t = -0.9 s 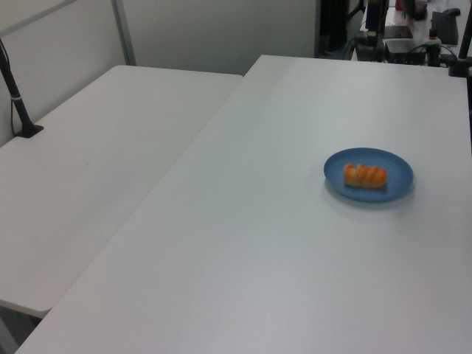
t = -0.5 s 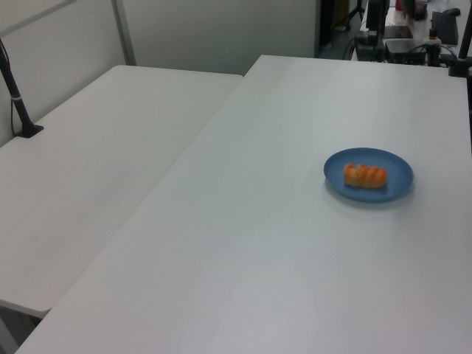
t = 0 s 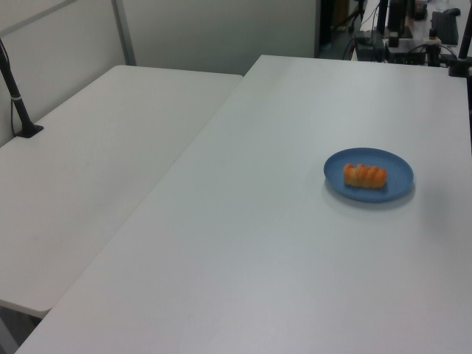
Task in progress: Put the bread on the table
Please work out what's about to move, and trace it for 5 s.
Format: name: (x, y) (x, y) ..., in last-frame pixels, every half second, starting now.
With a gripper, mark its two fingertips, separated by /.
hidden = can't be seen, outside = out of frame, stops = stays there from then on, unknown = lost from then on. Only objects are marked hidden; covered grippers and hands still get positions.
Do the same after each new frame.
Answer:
golden bread roll: (365, 176) (365, 176) (365, 176) (365, 176) (365, 176) (365, 176) (366, 174) (365, 171) (365, 143) (357, 93) (346, 106)
gripper: (401, 35)/(395, 48) (397, 59)/(393, 73) (385, 111)/(383, 127) (371, 145)/(366, 162) (370, 155)/(364, 173) (368, 165)/(362, 182) (366, 172)/(363, 181) (366, 171)/(363, 179) (367, 140)/(364, 147) (358, 92)/(355, 99) (347, 107)/(344, 115)

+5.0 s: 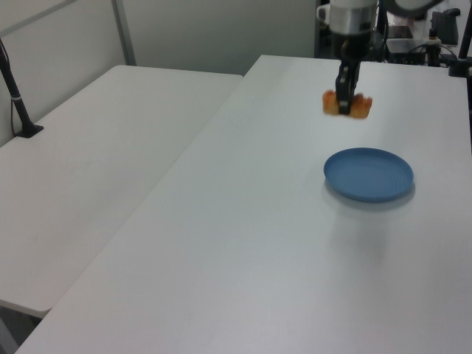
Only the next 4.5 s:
golden bread roll: (347, 105) (320, 173) (302, 244) (294, 283) (320, 305) (328, 316) (327, 321) stops
gripper: (347, 107)/(344, 114) (320, 175)/(316, 185) (305, 246)/(297, 258) (297, 280)/(289, 294) (324, 301)/(318, 317) (334, 302)/(326, 330) (336, 290)/(326, 326) (328, 198)/(319, 227) (334, 98)/(326, 118) (367, 42)/(358, 57)

